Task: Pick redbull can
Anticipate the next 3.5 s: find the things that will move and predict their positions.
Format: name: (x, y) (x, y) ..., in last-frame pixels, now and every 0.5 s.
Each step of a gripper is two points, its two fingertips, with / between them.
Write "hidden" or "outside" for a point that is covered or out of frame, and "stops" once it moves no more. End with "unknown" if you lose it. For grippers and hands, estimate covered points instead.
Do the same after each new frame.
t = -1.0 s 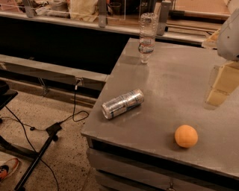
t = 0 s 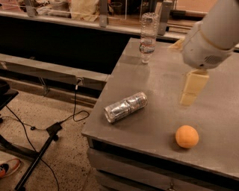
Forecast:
silver Red Bull can: (125, 107) (124, 106) (124, 104) (124, 105) (121, 102) (118, 97) (118, 95) (117, 80)
robot gripper: (168, 48)/(184, 107) (137, 57)/(162, 112) (117, 66)/(148, 117) (112, 75)/(139, 117) (114, 84)/(132, 111) (119, 89)/(127, 105) (119, 85)/(129, 103) (119, 70)/(130, 89)

